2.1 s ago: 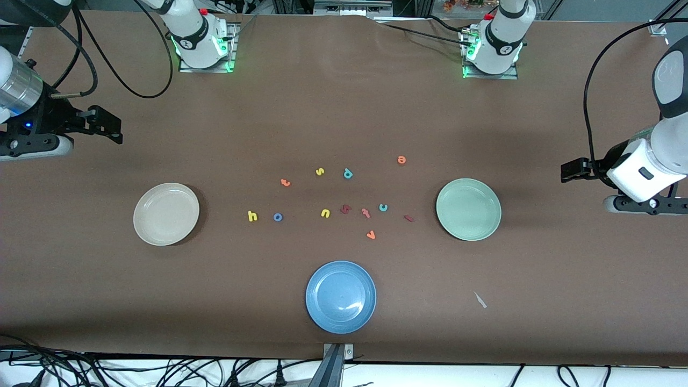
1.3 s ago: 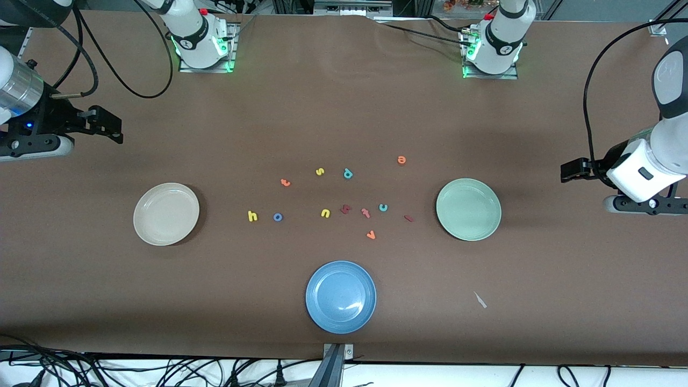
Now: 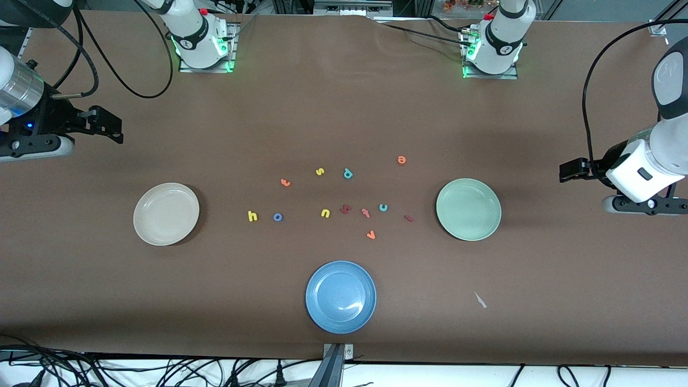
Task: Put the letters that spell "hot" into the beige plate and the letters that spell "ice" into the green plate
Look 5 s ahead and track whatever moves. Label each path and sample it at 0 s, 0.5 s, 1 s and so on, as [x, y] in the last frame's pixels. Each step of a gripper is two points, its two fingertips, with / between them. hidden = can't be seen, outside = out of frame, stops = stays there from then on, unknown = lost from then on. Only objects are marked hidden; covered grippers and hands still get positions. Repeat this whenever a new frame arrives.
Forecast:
robot's left gripper: [562, 178]/[603, 180] [554, 179]/[595, 178] [503, 186]/[539, 178] [442, 184]/[473, 176] [407, 174]/[435, 168] [391, 168]/[415, 162] [397, 163]/[416, 159] [395, 160]/[410, 158] [398, 161]/[405, 160] [402, 168]/[409, 166] [437, 189]/[445, 186]
robot's right gripper: [76, 145]/[120, 140] [76, 145]/[120, 140] [77, 145]/[121, 141] [92, 147]/[133, 141] [119, 167]/[157, 162] [149, 186]/[184, 179] [167, 198]/[200, 189] [212, 202]/[241, 192] [227, 206]/[254, 195] [233, 215]/[259, 205] [235, 218]/[261, 210]

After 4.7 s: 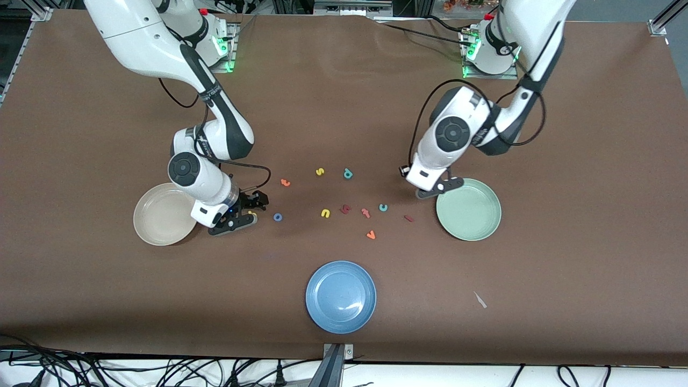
yellow letter h: [253, 216] [253, 216] [253, 216] [253, 216] [253, 216] [253, 216] [253, 216] [253, 216] [253, 216] [253, 216] [238, 215]
robot's left gripper: [413, 174]/[420, 172] [465, 199]/[472, 196] [479, 208]/[486, 206] [476, 213]/[489, 208] [461, 221]/[489, 210] [421, 222]/[442, 202] [410, 228]/[425, 207] [408, 228]/[419, 211] [402, 228]/[410, 214] [404, 225]/[407, 220] [405, 224]/[407, 222]

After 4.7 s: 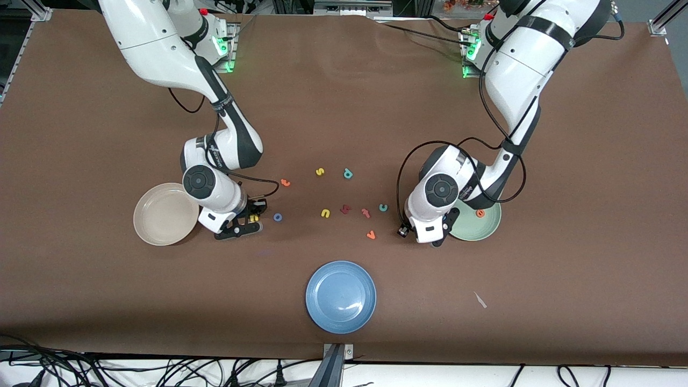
yellow letter h: [253, 216] [228, 214] [203, 211] [187, 209] stops
robot's left gripper: [405, 224]/[406, 221] [409, 227]/[410, 225] [442, 218]/[444, 216] [470, 207]/[472, 206] [459, 208]/[470, 202] [446, 218]/[470, 203] [403, 218]/[424, 198] [382, 214]/[400, 198] [380, 210]/[392, 200] [380, 217]/[391, 207] [378, 216]/[390, 206]
robot's right gripper: [249, 216]/[257, 214] [234, 209]/[242, 208] [186, 208]/[194, 205] [164, 202]/[179, 198] [180, 200]/[197, 196] [235, 202]/[253, 200] [258, 221]/[276, 218] [270, 221]/[288, 219] [267, 220]/[285, 219] stops

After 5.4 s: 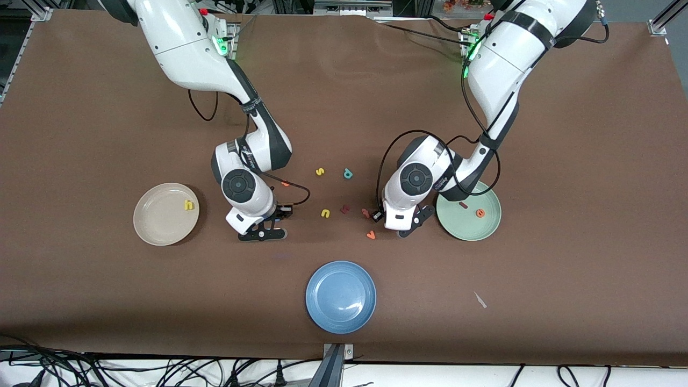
robot's left gripper: [380, 214]/[388, 207] [382, 212]/[387, 208] [382, 212]/[387, 208] [378, 213]/[386, 206] [378, 210]/[383, 205] [402, 219]/[408, 214] [470, 206]/[477, 202] [452, 214]/[459, 210] [464, 234]/[487, 218] [509, 213]/[542, 196] [530, 192]/[570, 184]
robot's right gripper: [269, 218]/[281, 217] [270, 218]/[279, 217] [238, 218]/[246, 217] [173, 202]/[181, 200] [155, 194]/[169, 189] [158, 194]/[177, 189] [232, 185]/[251, 184] [267, 180]/[286, 180] [279, 183]/[297, 183] stops

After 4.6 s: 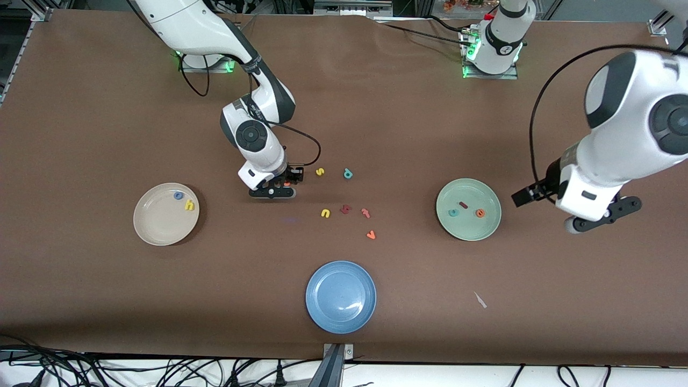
orange letter t: [285, 182] [285, 182] [285, 182] [285, 182] hidden hidden hidden [167, 209] [168, 203] [169, 197] [169, 197]
robot's left gripper: [517, 201]/[553, 187] [531, 192]/[572, 184] [541, 185]/[583, 181] [548, 171]/[588, 169] [561, 174]/[601, 171] [559, 173]/[600, 172] [564, 172]/[606, 173] [566, 172]/[608, 173] [576, 172]/[617, 174] [584, 172]/[626, 174] [583, 174]/[625, 176]
robot's right gripper: [277, 182]/[295, 182] [278, 182]/[294, 182] [279, 183]/[294, 183] [280, 184]/[290, 184] [280, 186]/[286, 186] [255, 192]/[261, 192] [200, 200]/[206, 198] [151, 202]/[157, 199] [142, 203]/[159, 197] [133, 192]/[153, 186] [103, 162]/[128, 155]

